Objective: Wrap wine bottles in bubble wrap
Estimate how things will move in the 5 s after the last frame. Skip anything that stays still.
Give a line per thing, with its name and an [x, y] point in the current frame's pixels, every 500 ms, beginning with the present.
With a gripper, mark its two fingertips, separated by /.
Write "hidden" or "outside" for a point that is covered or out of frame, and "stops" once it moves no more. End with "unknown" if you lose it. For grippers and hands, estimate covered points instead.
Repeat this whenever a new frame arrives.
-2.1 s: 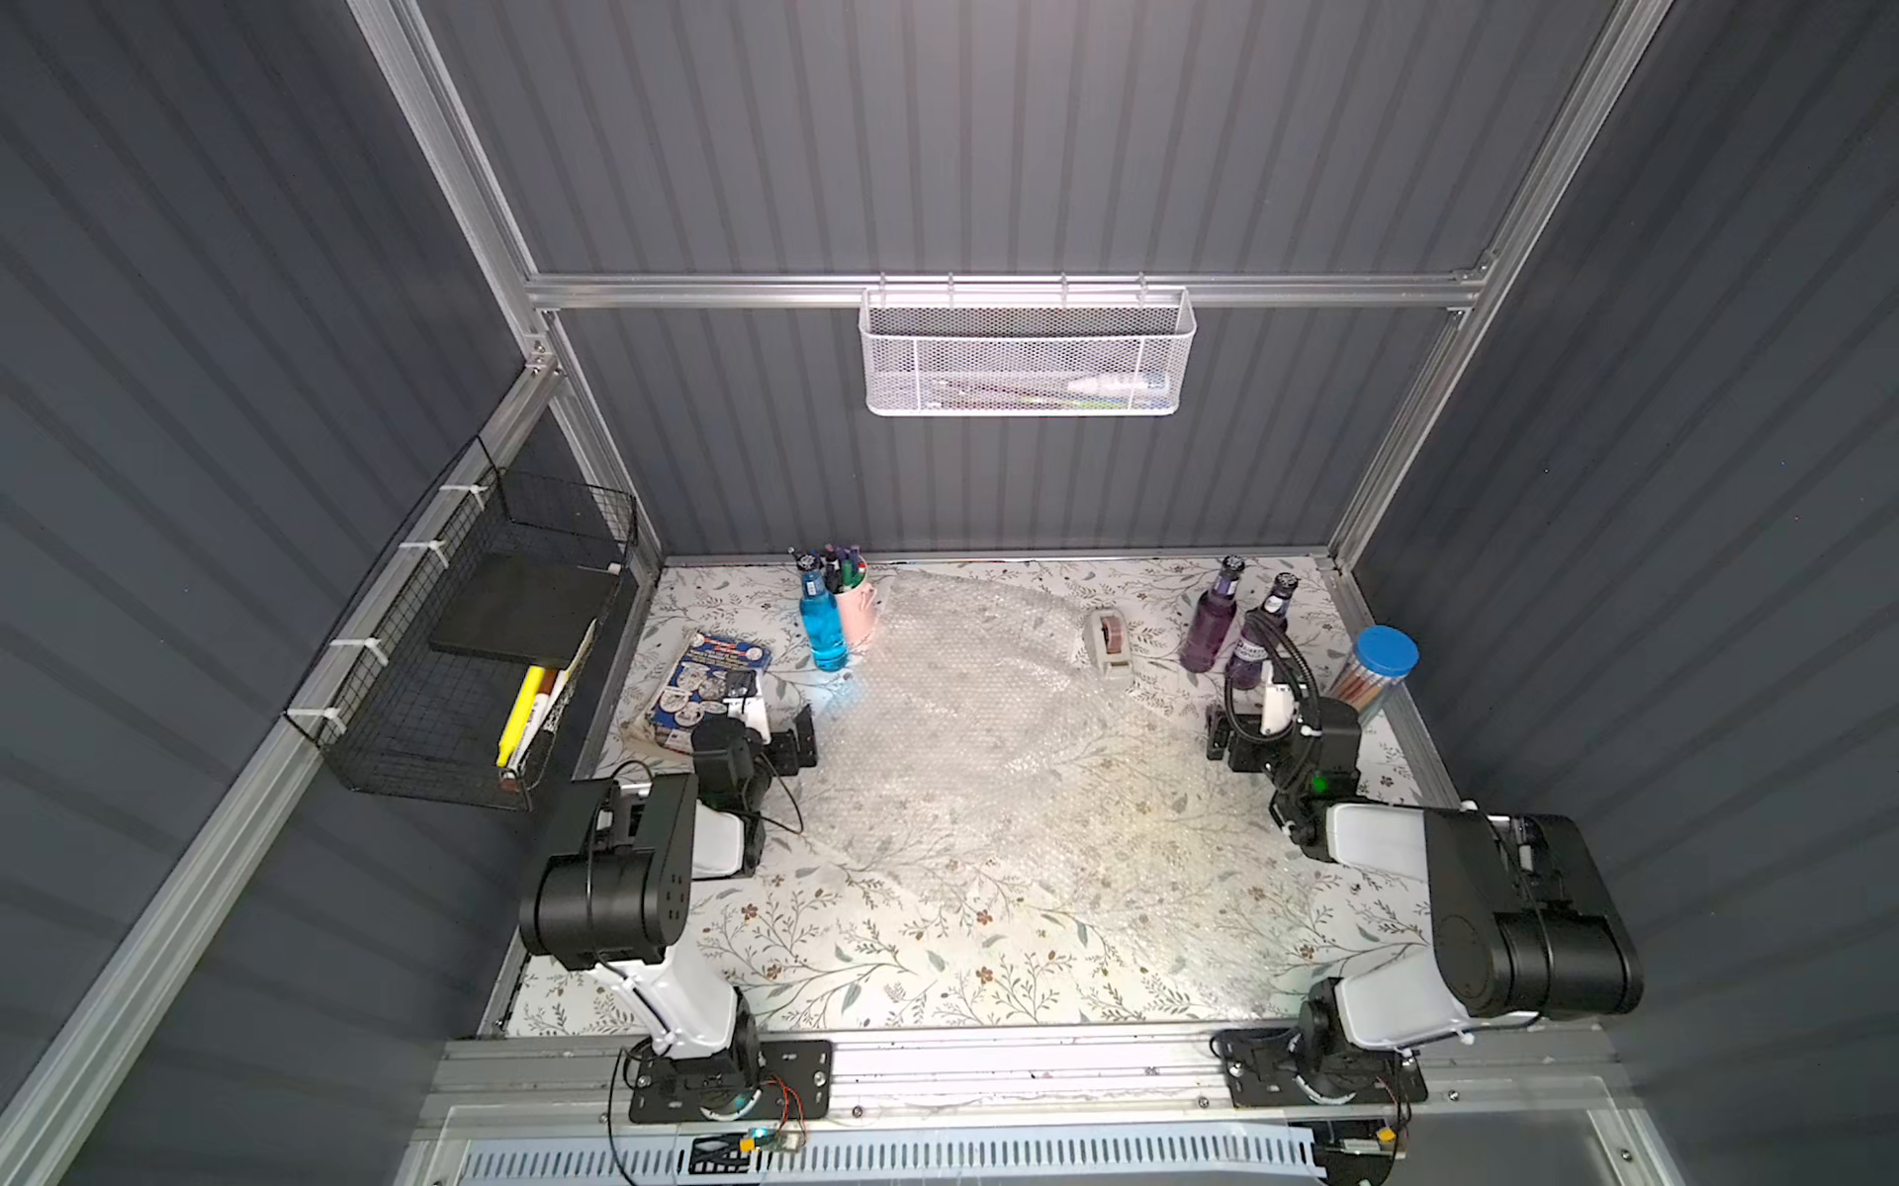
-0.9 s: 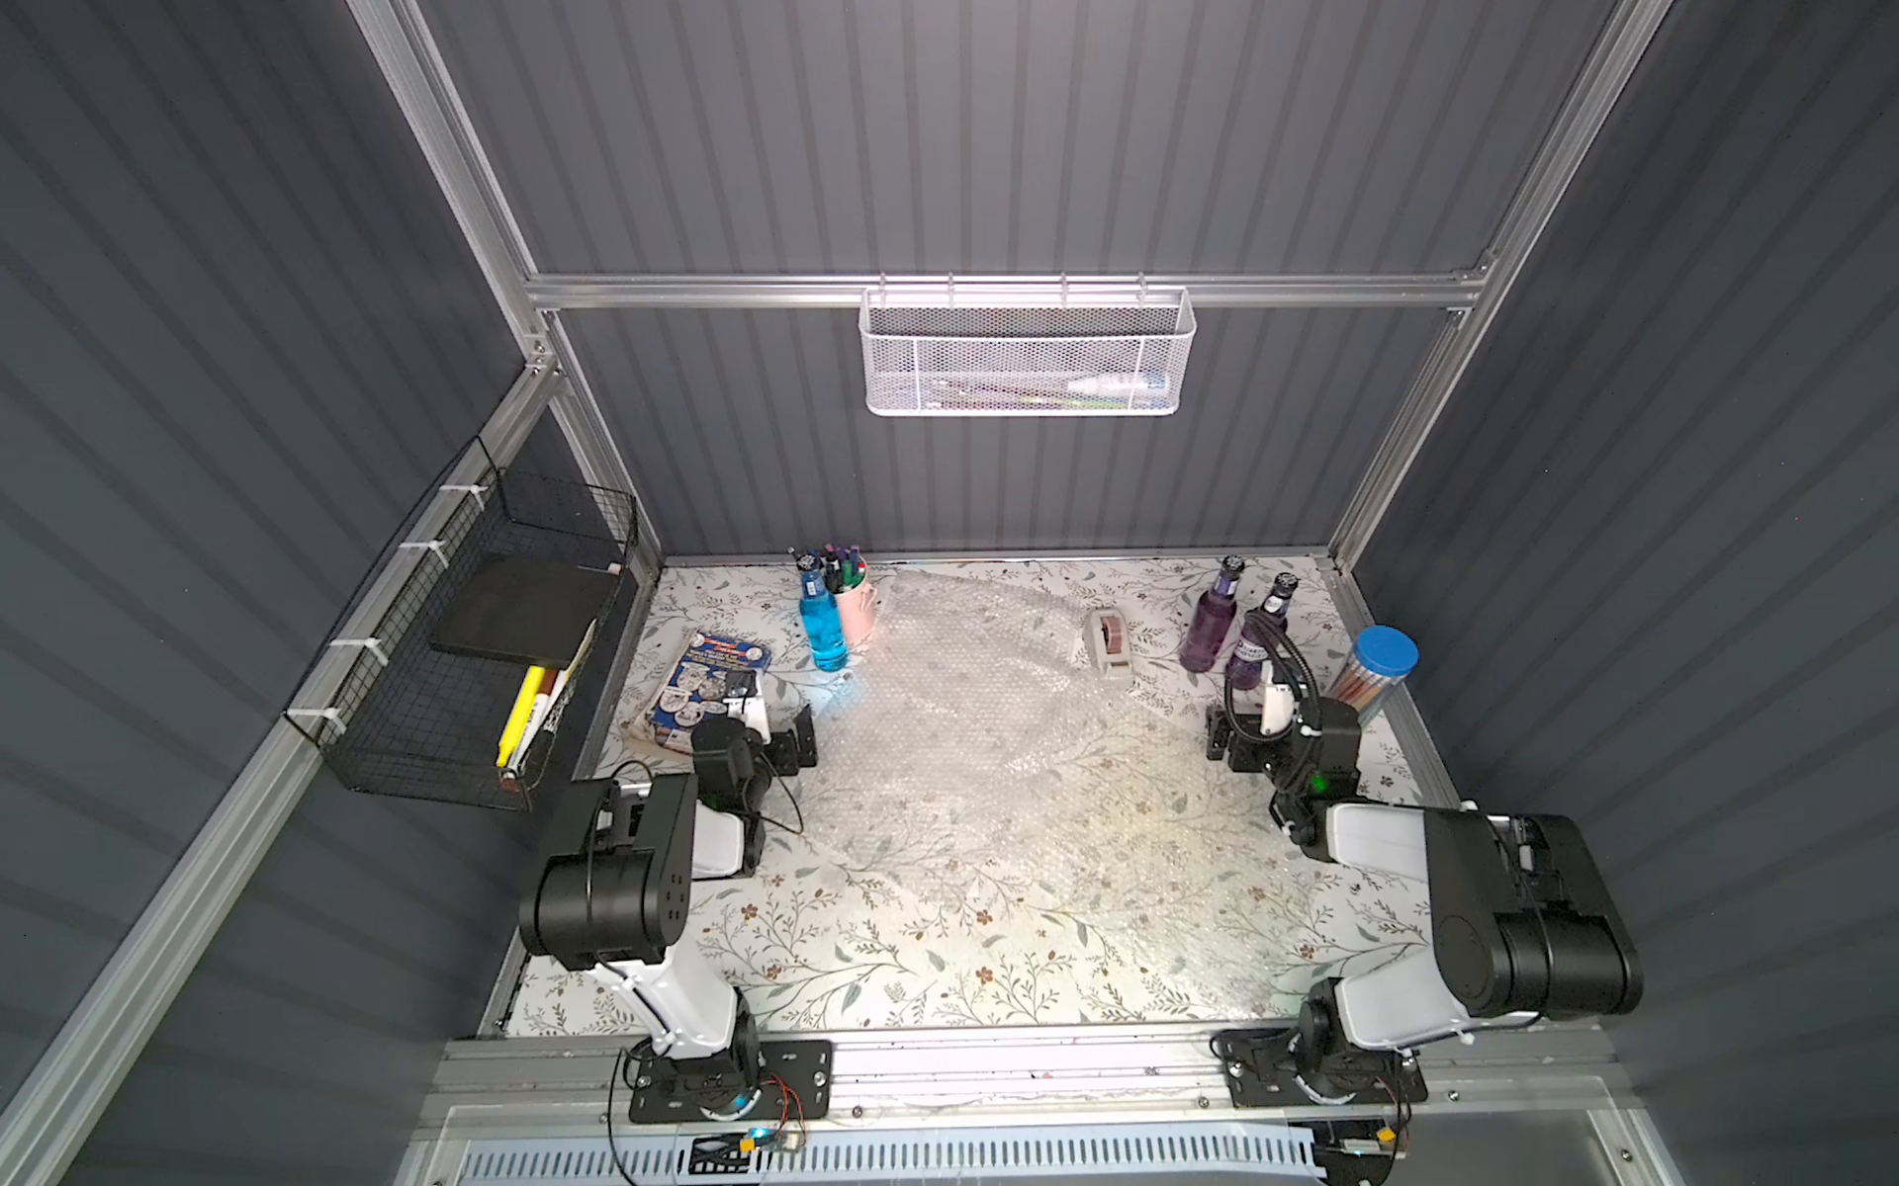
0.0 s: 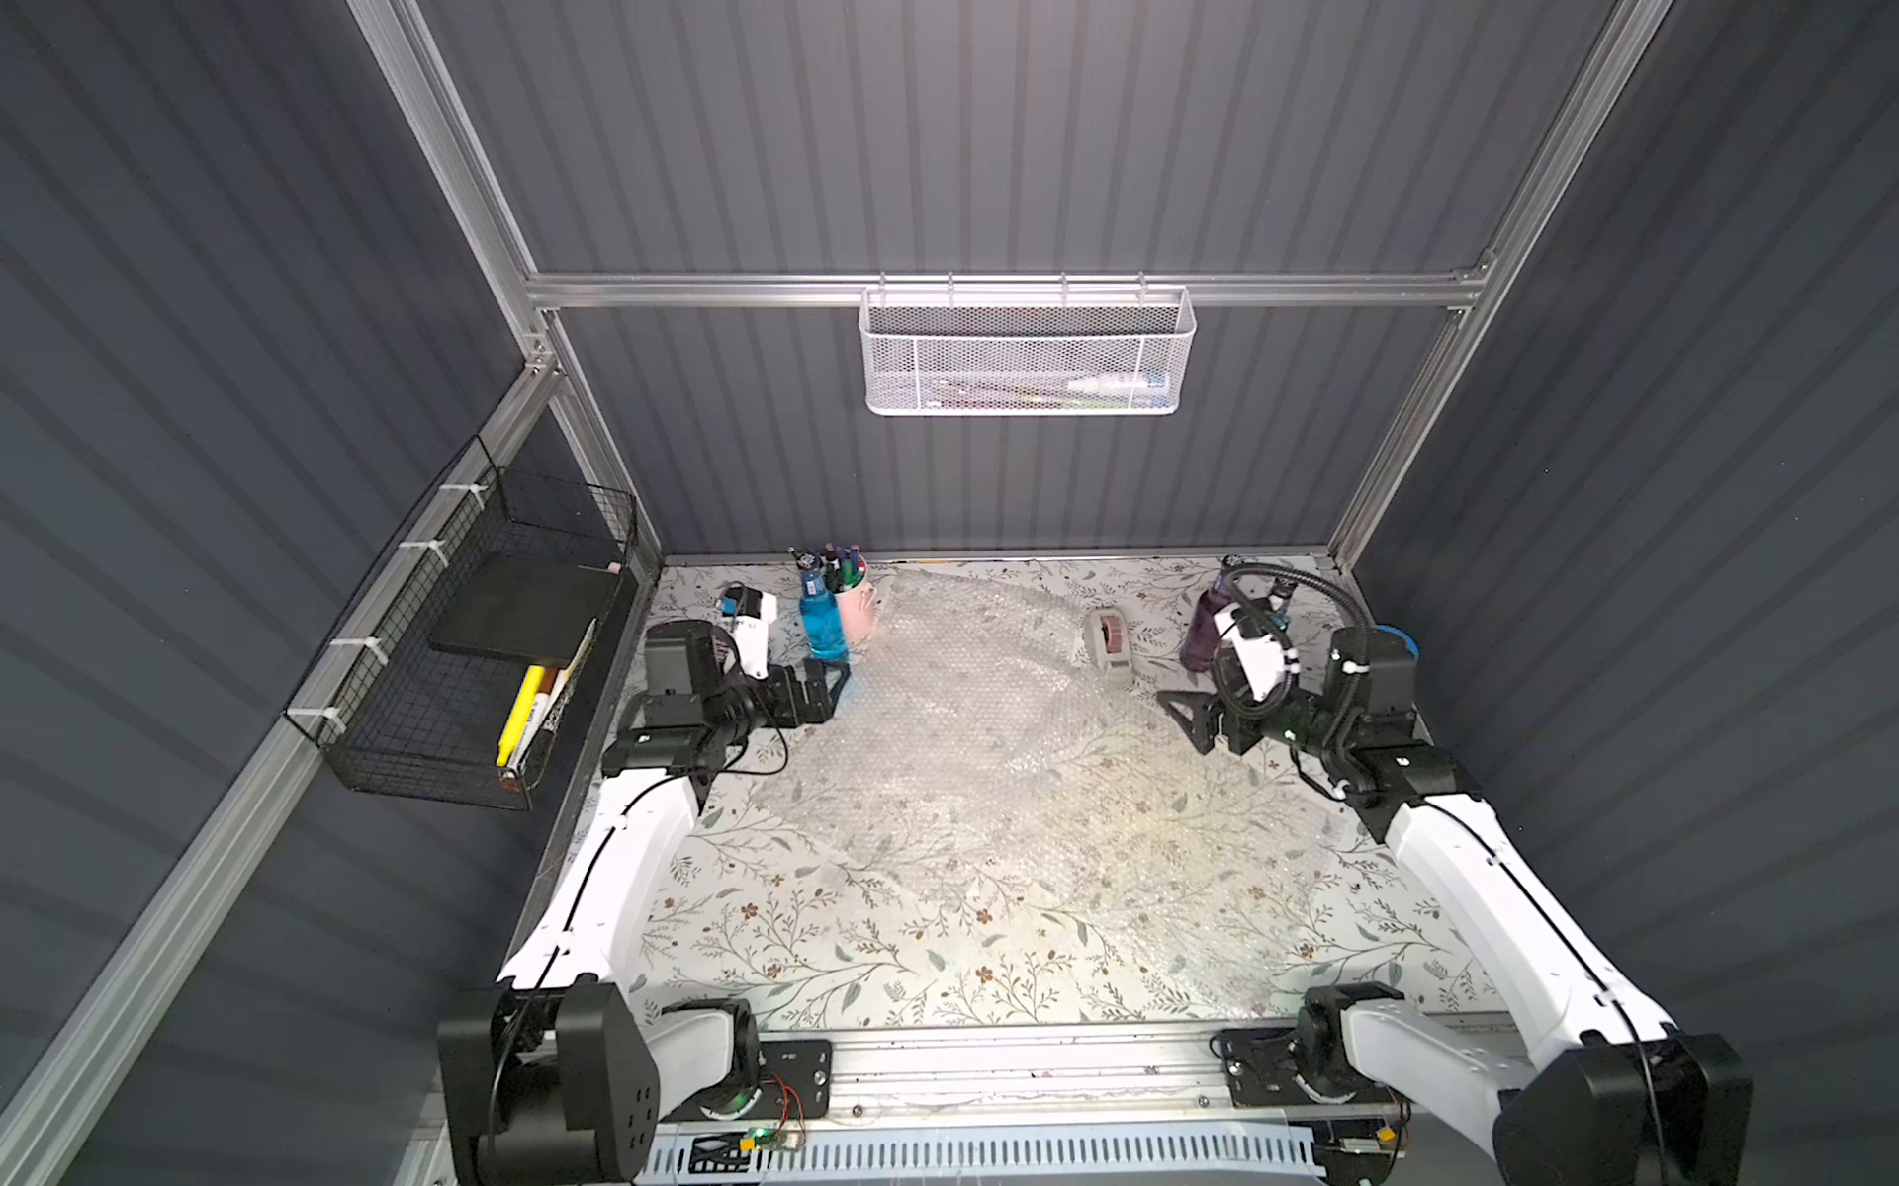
clear bubble wrap sheet: [964, 688] [964, 688] [970, 706] [978, 723] [979, 730] [980, 736] [982, 741] [982, 741] [985, 747] [993, 761] [999, 772]
robot's left gripper: [784, 669]/[847, 668] [875, 745]/[923, 742] [880, 748]/[926, 744] [881, 751]/[927, 747] [879, 756]/[925, 754] [875, 770]/[923, 768] [864, 764]/[916, 764] [863, 768]/[915, 770] [862, 772]/[914, 774] [860, 759]/[913, 762] [834, 731]/[891, 736]
robot's right gripper: [1161, 694]/[1215, 656] [1093, 750]/[1119, 699] [1056, 776]/[1059, 724] [1055, 753]/[1054, 716] [1056, 745]/[1055, 734] [1049, 720]/[1049, 718] [1046, 792]/[1048, 726] [1043, 759]/[1042, 726] [1046, 743]/[1046, 736] [1010, 735]/[1011, 734] [966, 664]/[968, 663]

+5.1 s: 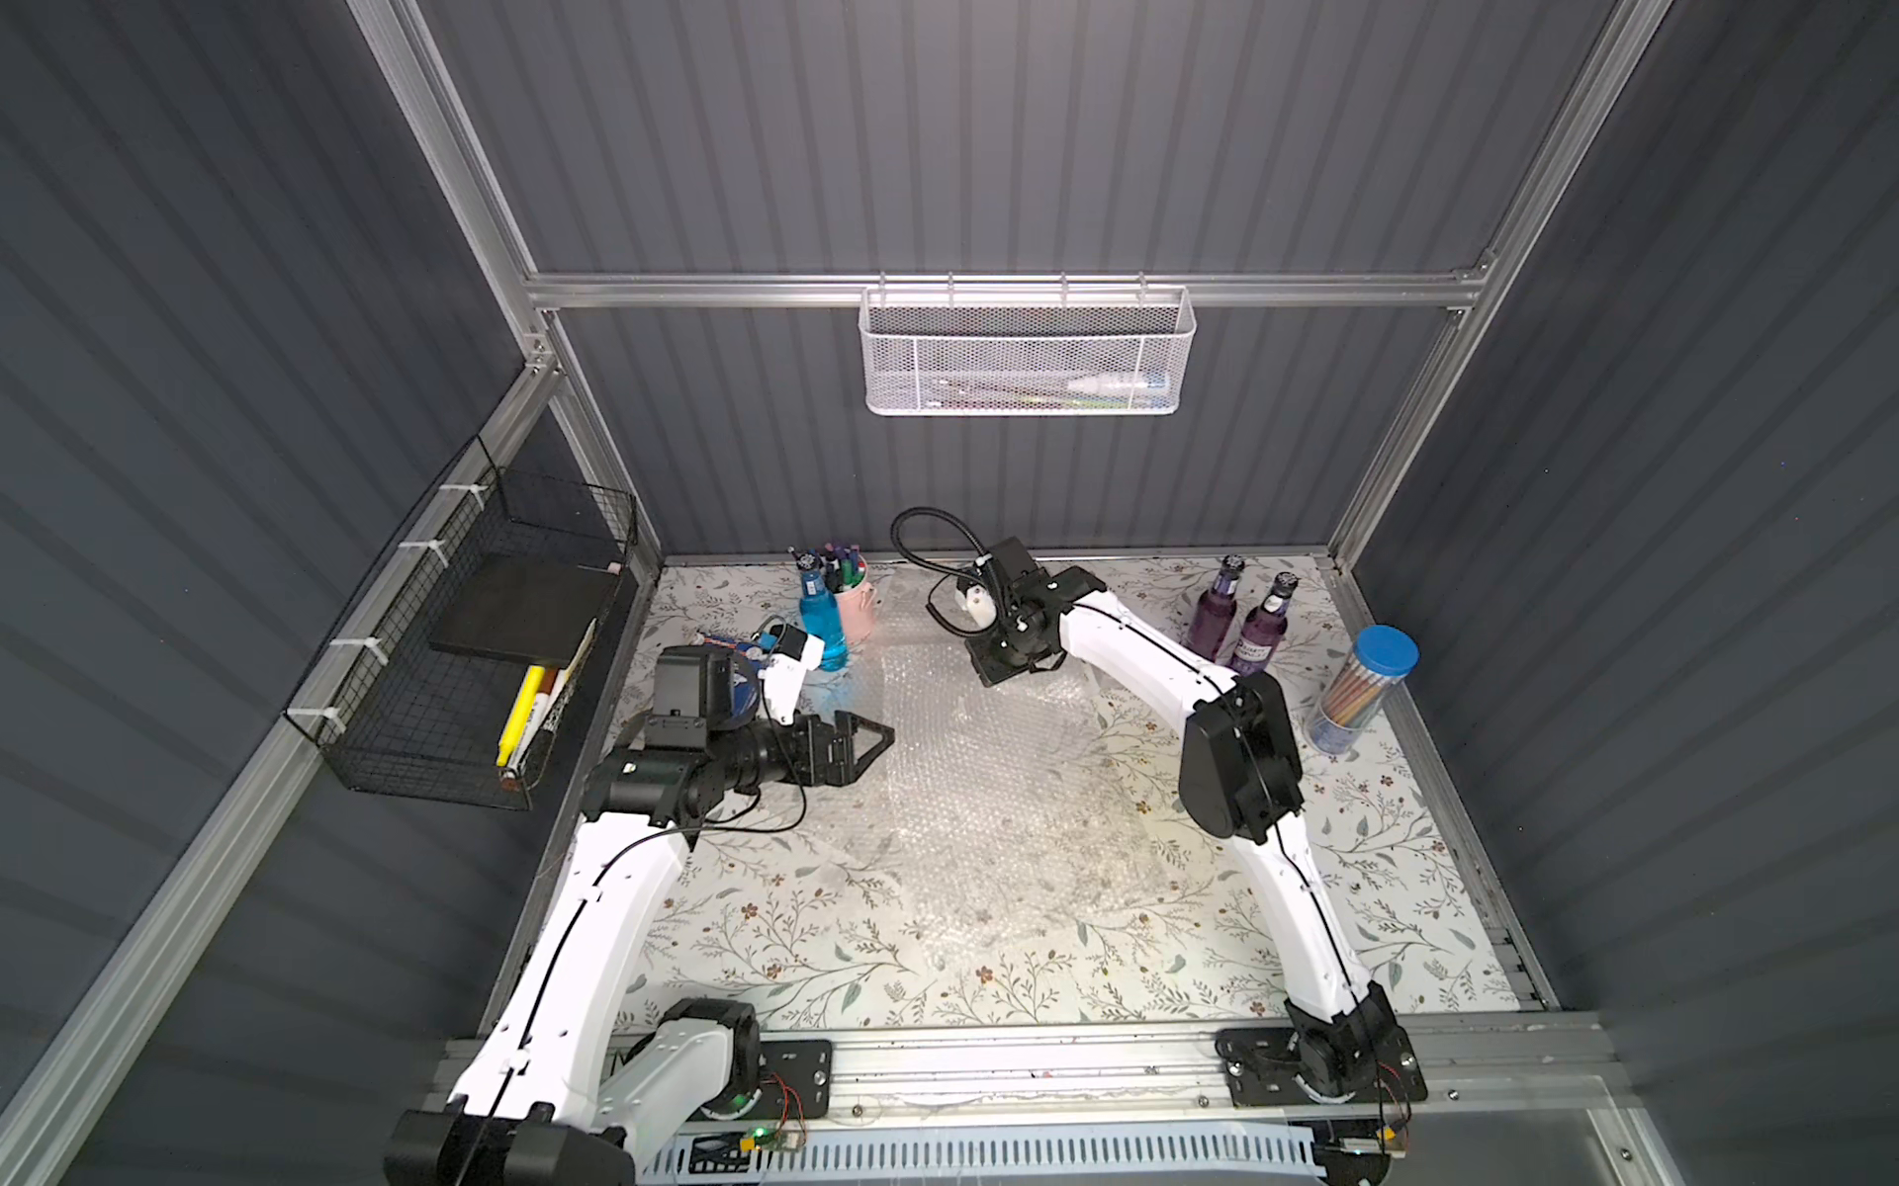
blue glass bottle: [822, 623] [822, 623] [822, 623] [822, 623] [822, 623] [823, 623] [821, 623] [842, 636] [918, 686] [936, 759] [957, 776]
robot's left gripper: [835, 732]/[891, 737] [843, 732]/[898, 734] [804, 682]/[867, 685] [780, 627]/[839, 631] [798, 580]/[840, 589] [808, 570]/[829, 576] [811, 571]/[829, 577] [796, 554]/[815, 563] [935, 635]/[950, 655] [949, 711]/[963, 732] [995, 721]/[1007, 742]
robot's right gripper: [980, 669]/[983, 667] [995, 674]/[1019, 665] [997, 661]/[1040, 631] [1045, 732]/[1095, 684] [1077, 713]/[1132, 668] [1082, 712]/[1137, 668] [1079, 720]/[1132, 677] [1077, 717]/[1129, 675] [1090, 719]/[1147, 679] [1101, 731]/[1159, 692] [1111, 731]/[1170, 694]

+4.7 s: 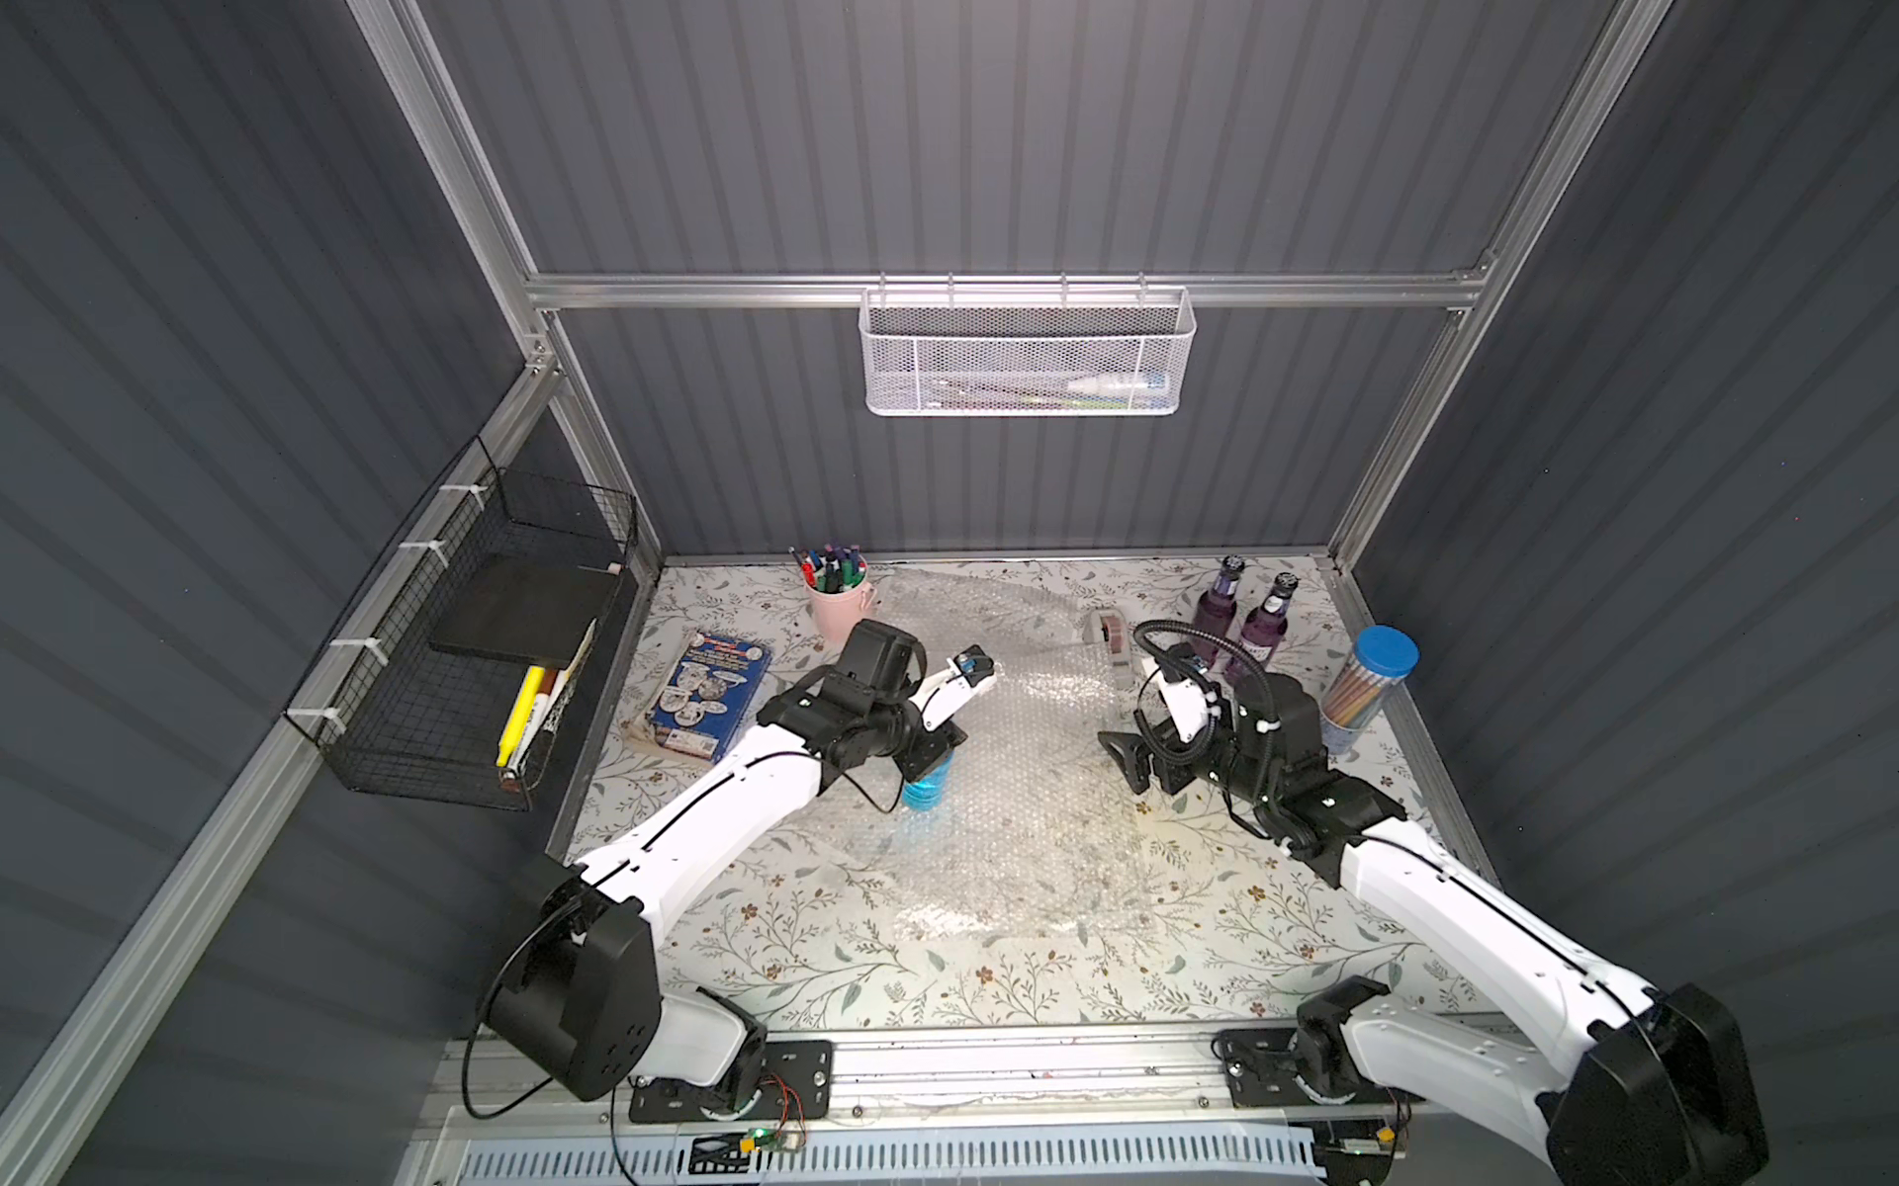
blue glass bottle: [932, 771] [973, 780] [1015, 816] stops
robot's left gripper: [950, 717]/[963, 738] [1035, 737]/[1044, 759] [1080, 800]/[1083, 823] [1087, 803]/[1089, 840] [1079, 781]/[1082, 850] [1008, 748]/[1028, 815] [929, 719]/[979, 766] [936, 745]/[986, 783] [929, 747]/[982, 783] [915, 734]/[971, 771] [949, 777]/[990, 794]
robot's right gripper: [1102, 735]/[1160, 696] [1122, 731]/[1183, 696] [1141, 729]/[1206, 697] [1136, 750]/[1196, 711] [1126, 793]/[1169, 732] [1089, 889]/[1101, 803] [1074, 984]/[1061, 912] [1067, 974]/[1059, 939] [1061, 905]/[1061, 902] [1057, 806]/[1058, 802] [1060, 801]/[1064, 786]

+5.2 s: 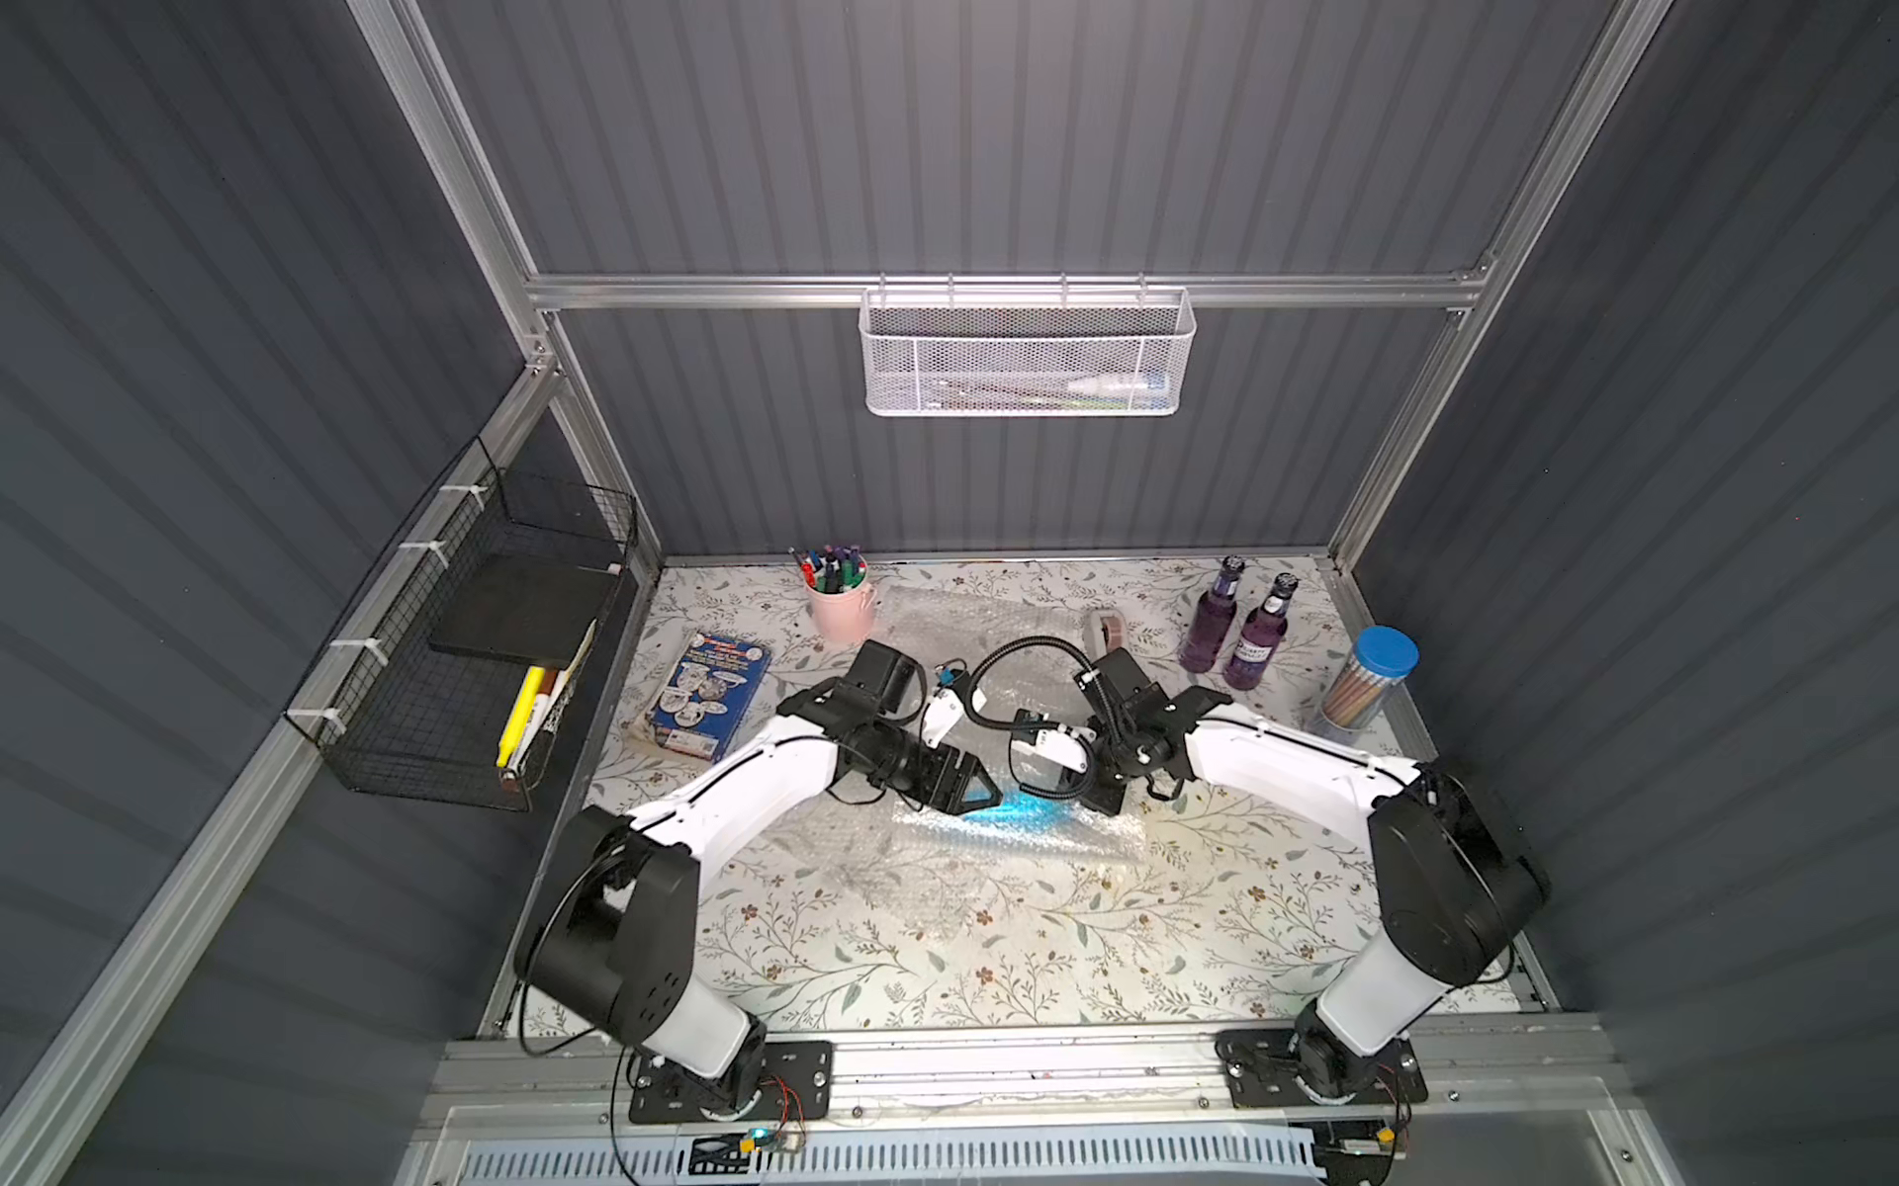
blue glass bottle: [1018, 812] [1016, 814] [1015, 818] [1014, 829] [1012, 841] [1016, 848] [1019, 852] [1022, 857] [1027, 857] stops
clear bubble wrap sheet: [1015, 765] [1013, 765] [1012, 766] [1010, 774] [1009, 781] [1013, 787] [1017, 795] [1022, 802] stops
robot's left gripper: [963, 785]/[998, 798] [974, 783]/[1005, 794] [971, 789]/[1003, 800] [977, 802]/[1006, 811] [939, 773]/[982, 793] [878, 750]/[929, 792] [876, 789]/[895, 864] [954, 829]/[933, 902] [1005, 837]/[979, 894] [1011, 819]/[990, 874] [1007, 811]/[992, 869]
robot's right gripper: [1060, 793]/[1065, 776] [1054, 789]/[1068, 748] [1044, 832]/[1049, 769] [1043, 865]/[1033, 802] [1038, 883]/[1023, 820] [1042, 885]/[1033, 832] stops

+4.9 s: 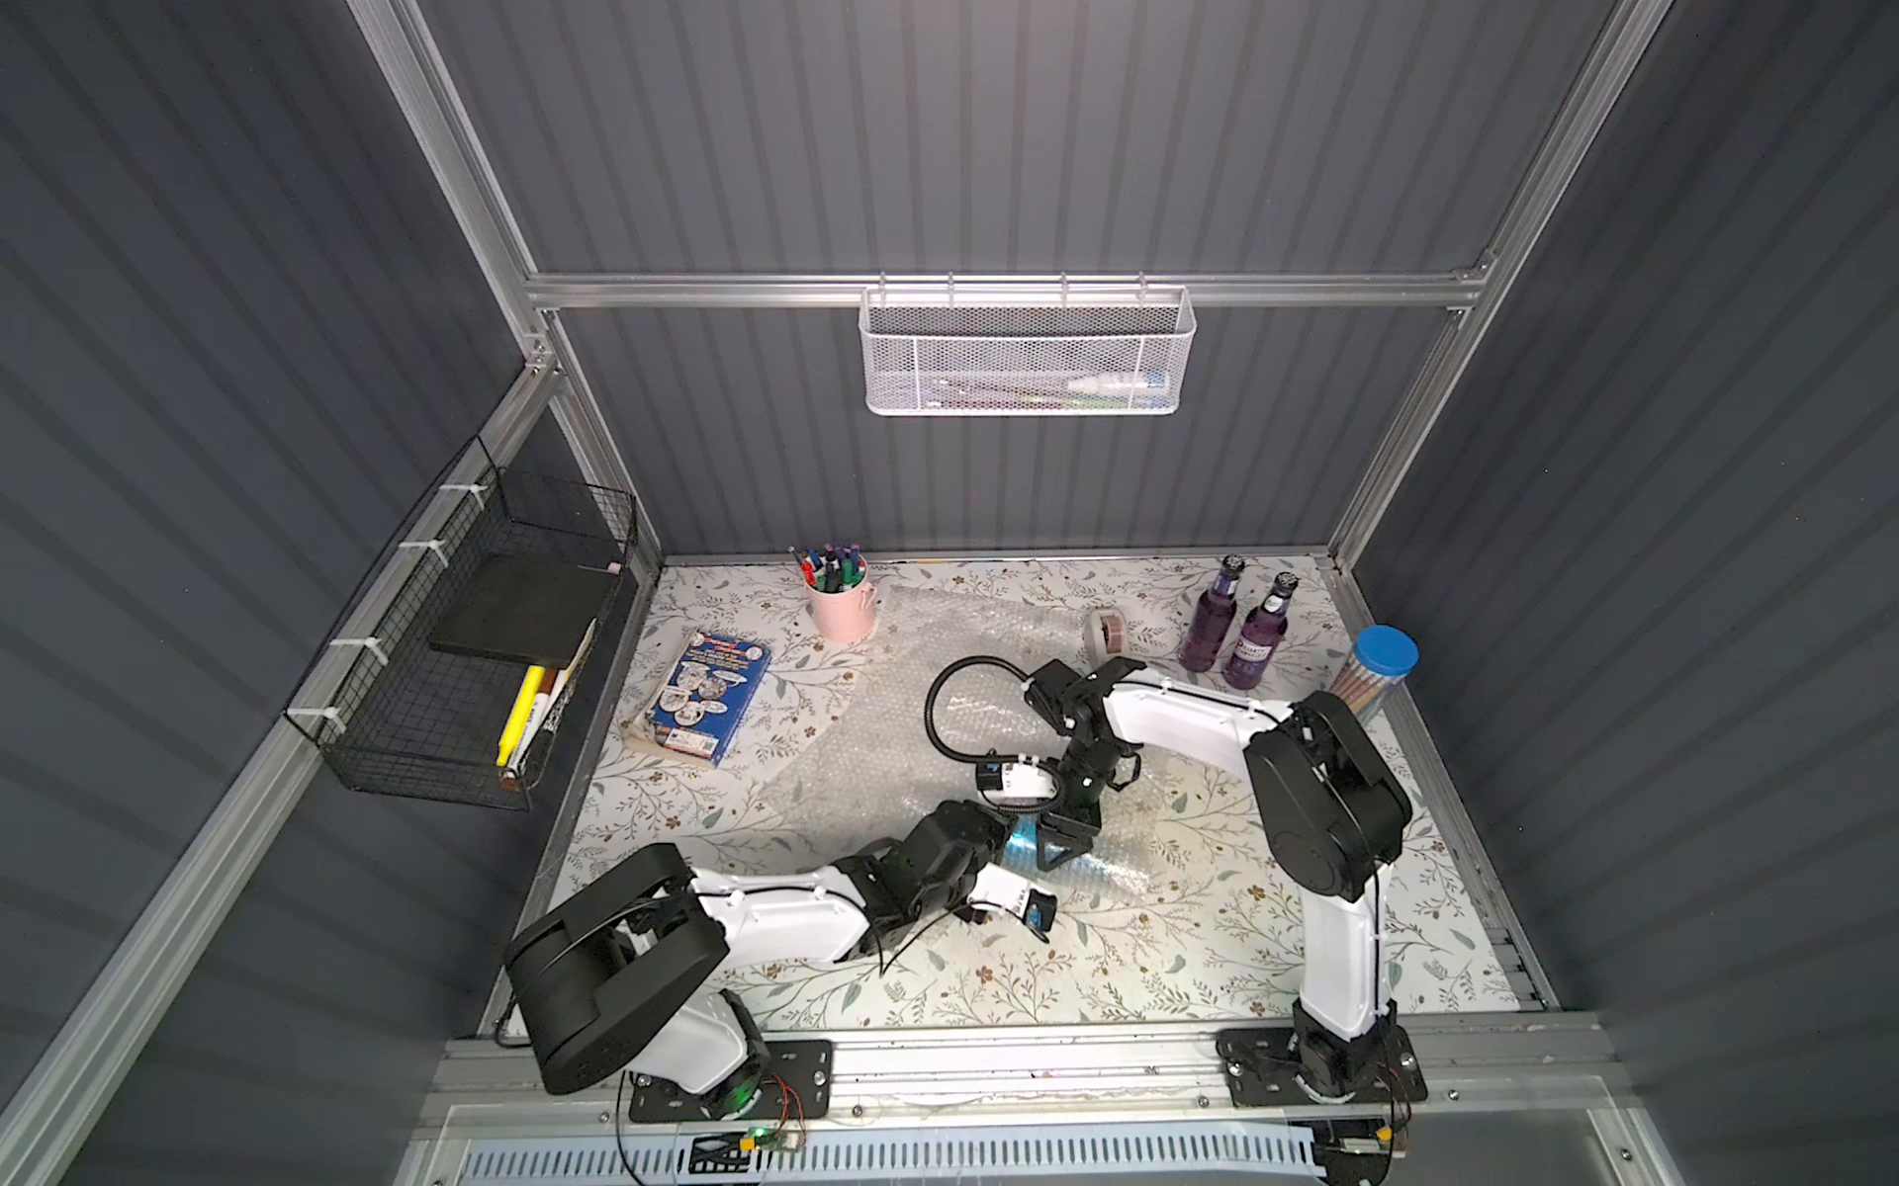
blue glass bottle: [1036, 851] [1039, 848] [1046, 846] [1055, 837] [1062, 822] [1055, 825] [1044, 832] [1028, 836] [1029, 838] [1040, 848] [1044, 848]
clear bubble wrap sheet: [1027, 806] [1030, 809] [1032, 814] [1032, 819] [1030, 821] [1027, 826] [1027, 830] [1027, 830] [1031, 832] stops
robot's left gripper: [1010, 814]/[994, 872] [1004, 798]/[995, 849] [1005, 806]/[997, 848] [1011, 804]/[1008, 851] [1015, 805]/[1020, 844] [1025, 827]/[1031, 858] [1021, 825]/[1030, 860] [990, 762]/[1011, 821] [921, 765]/[944, 841] [973, 802]/[964, 882] [992, 803]/[982, 865]
robot's right gripper: [1043, 871]/[1043, 836] [1046, 872]/[1046, 837] [1047, 858]/[1046, 811] [1101, 850]/[1107, 792] [1114, 910]/[1115, 836] [1077, 875]/[1067, 807] [1070, 855]/[1061, 808] [1063, 859]/[1057, 817] [1066, 866]/[1064, 833] stops

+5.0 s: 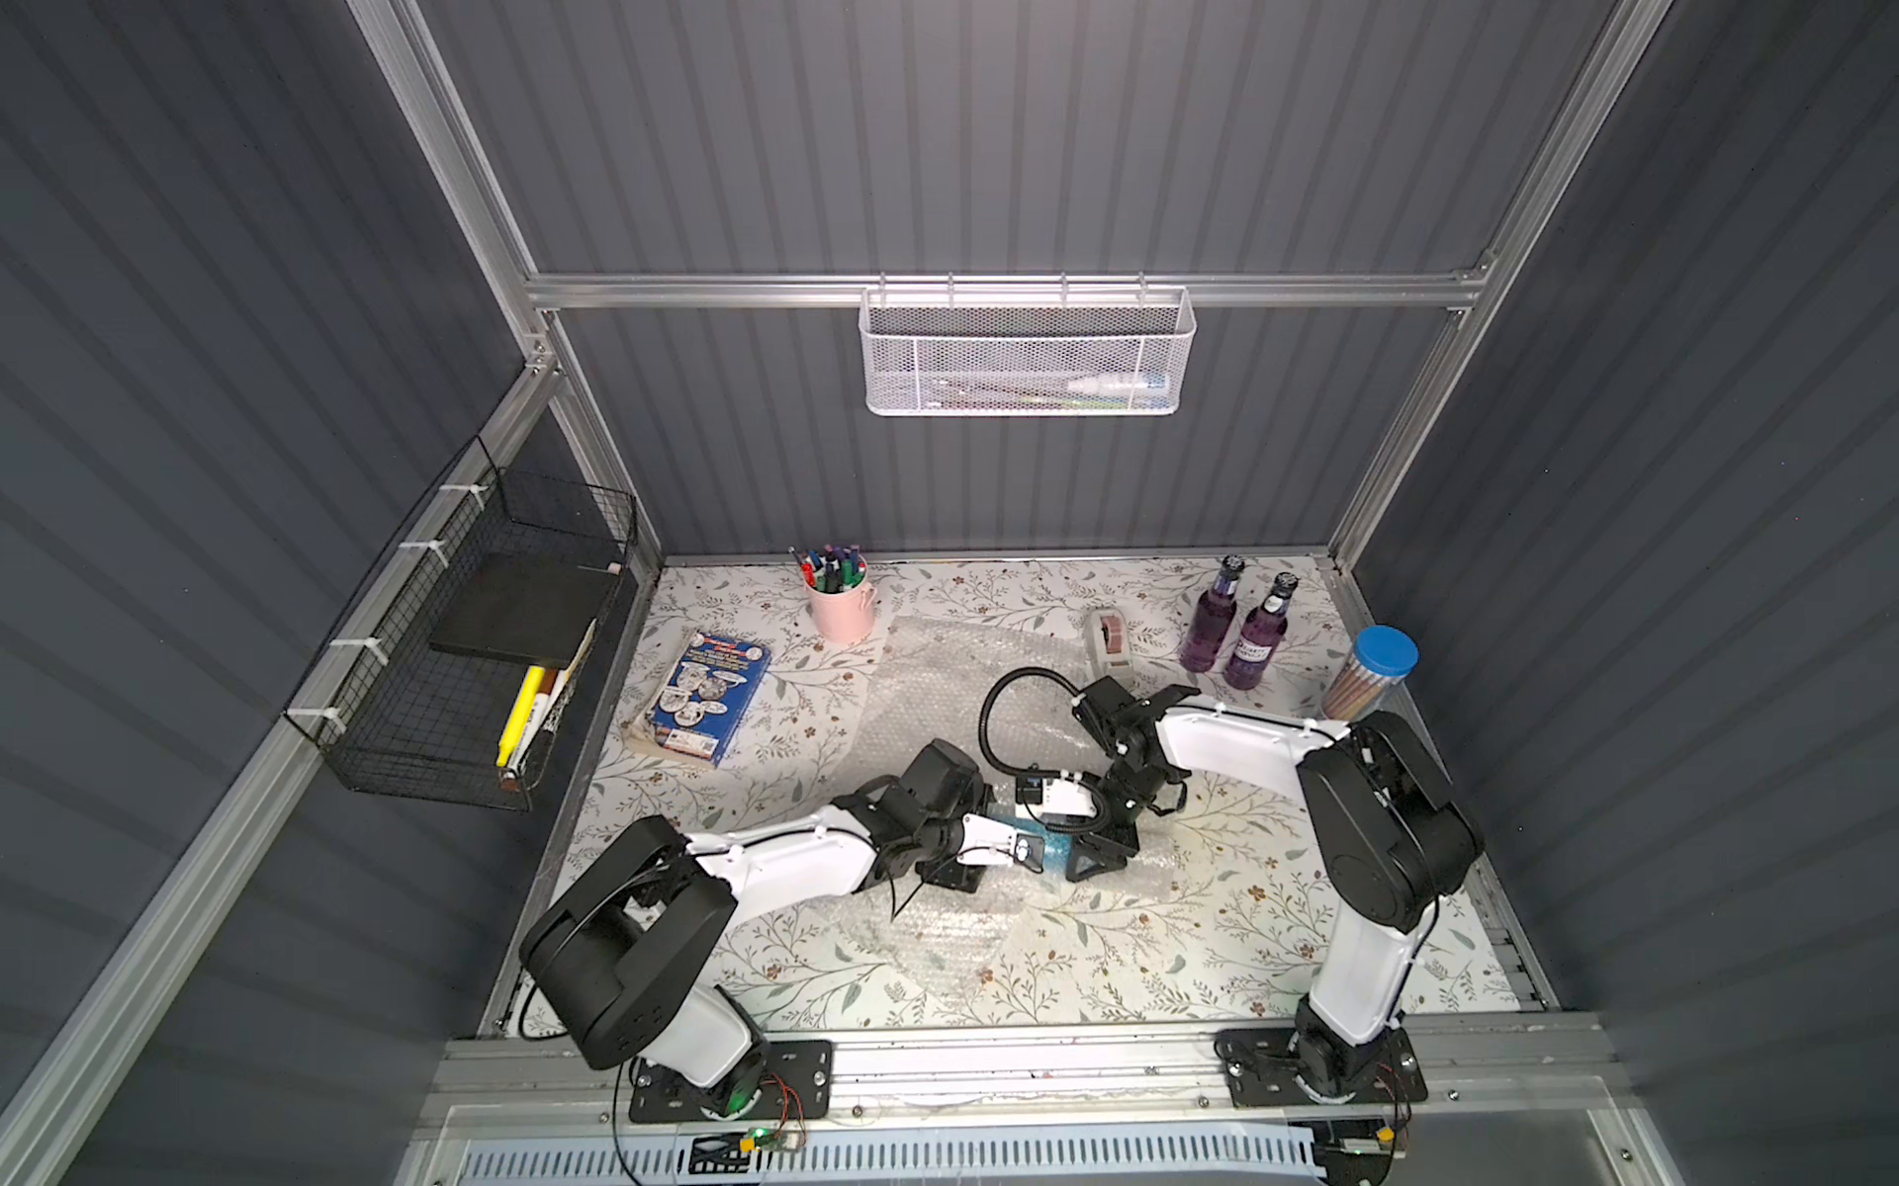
blue glass bottle: [1044, 848] [1044, 845] [1044, 830] [1050, 833] [1047, 833] [1044, 827] [1046, 822] [1049, 817] stops
robot's left gripper: [992, 803]/[982, 865] [984, 814]/[981, 855] [982, 822]/[984, 859] [995, 854]/[1002, 877] [997, 852]/[1006, 870] [993, 819]/[1007, 859] [920, 770]/[947, 835] [953, 788]/[961, 872] [994, 799]/[991, 872] [999, 789]/[998, 850] [996, 795]/[997, 839]
robot's right gripper: [1071, 880]/[1069, 847] [1074, 881]/[1071, 834] [1098, 880]/[1099, 810] [1056, 876]/[1047, 808] [1039, 862]/[1029, 814] [1035, 852]/[1029, 810] [1035, 838]/[1029, 798] [1040, 836]/[1034, 798] [1040, 832]/[1036, 800] [1042, 832]/[1038, 801] [1058, 800]/[1057, 757]

